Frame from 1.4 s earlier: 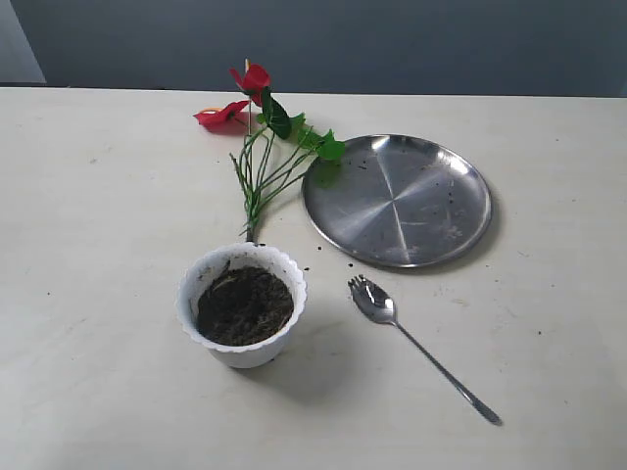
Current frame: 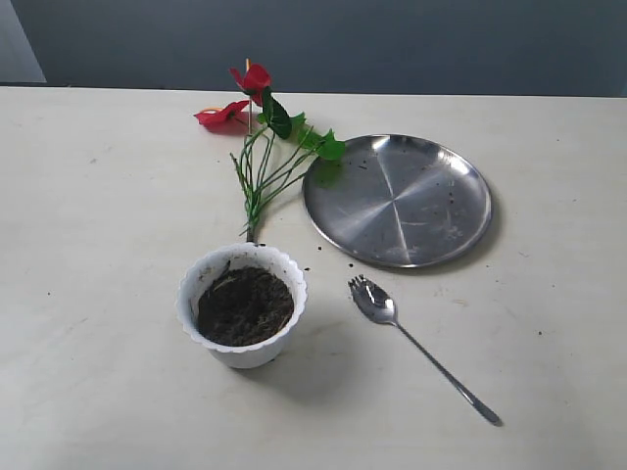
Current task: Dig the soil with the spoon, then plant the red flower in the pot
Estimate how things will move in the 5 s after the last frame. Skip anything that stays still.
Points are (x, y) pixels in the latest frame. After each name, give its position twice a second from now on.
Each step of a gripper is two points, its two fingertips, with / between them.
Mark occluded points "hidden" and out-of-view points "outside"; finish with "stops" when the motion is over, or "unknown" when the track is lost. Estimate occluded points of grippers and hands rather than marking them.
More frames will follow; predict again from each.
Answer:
metal spork spoon: (419, 347) (419, 347) (419, 347) (419, 347) (420, 345) (433, 354) (451, 253) (418, 164) (328, 176) (313, 197) (298, 218)
robot's right gripper: outside (537, 48)/(537, 48) (445, 276)/(445, 275) (414, 339)/(440, 315) (411, 362)/(430, 342) (432, 380)/(434, 378) (455, 300)/(457, 297) (475, 76)/(476, 72) (357, 140)/(356, 135) (332, 194)/(330, 191) (304, 241)/(301, 239)

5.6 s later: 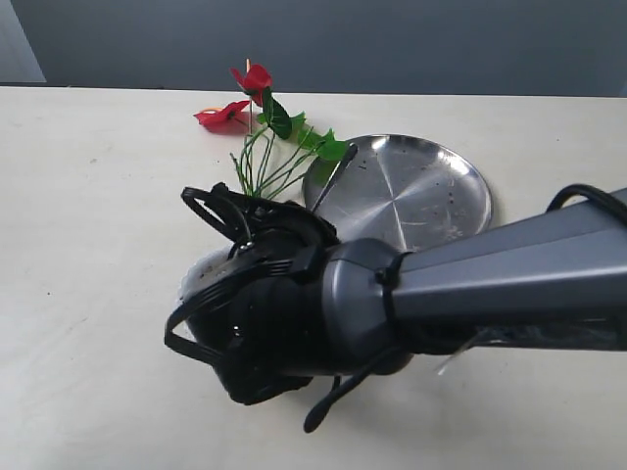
metal spork spoon: (296, 227) (308, 226) (345, 206) (374, 195) (396, 187) (395, 193) stops
red flower with green leaves: (265, 147) (265, 147) (265, 147) (265, 147) (265, 147) (265, 147) (265, 147) (265, 147) (265, 147) (251, 124) (223, 74)
robot's right gripper: (310, 224)/(307, 223) (304, 202)/(301, 199) (404, 179)/(404, 175) (413, 174)/(415, 172) (396, 191)/(397, 189) (395, 203)/(405, 187) (329, 118)/(356, 104) (245, 143)/(284, 136) (226, 146)/(265, 144) (236, 158)/(240, 158) (147, 10)/(153, 9)

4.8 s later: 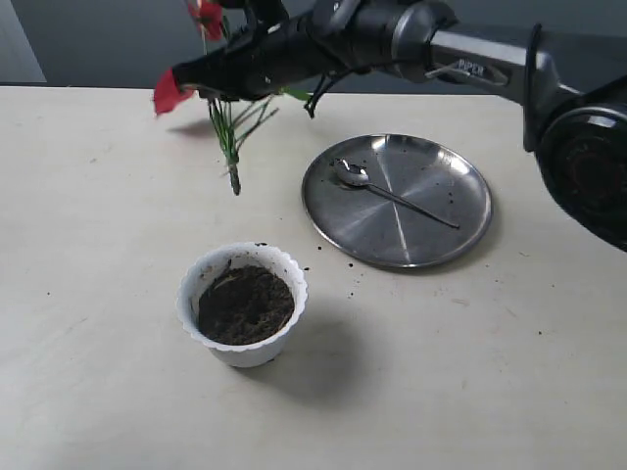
red flower with green leaves: (230, 90) (211, 50) (206, 52) (217, 108) (220, 139) (209, 156) (193, 174) (186, 182) (187, 188) (189, 192) (190, 193)
white pot of soil: (242, 304) (242, 304) (242, 304) (242, 304) (242, 304) (242, 304) (240, 314) (239, 321) stops
robot's right gripper: (201, 88)/(206, 87) outside (187, 51)/(196, 48) (197, 126)/(206, 121) (209, 196)/(216, 192) (209, 226)/(215, 222) (206, 241)/(211, 239) (200, 252)/(205, 249) (192, 270)/(217, 256) (196, 254)/(244, 228) (396, 155)/(396, 155)

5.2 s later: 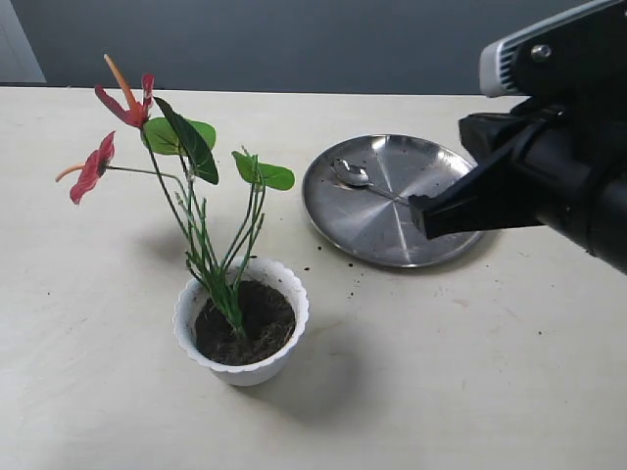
robot's right gripper: (471, 128)/(471, 128) (536, 96)/(536, 96) outside outside outside outside outside stops

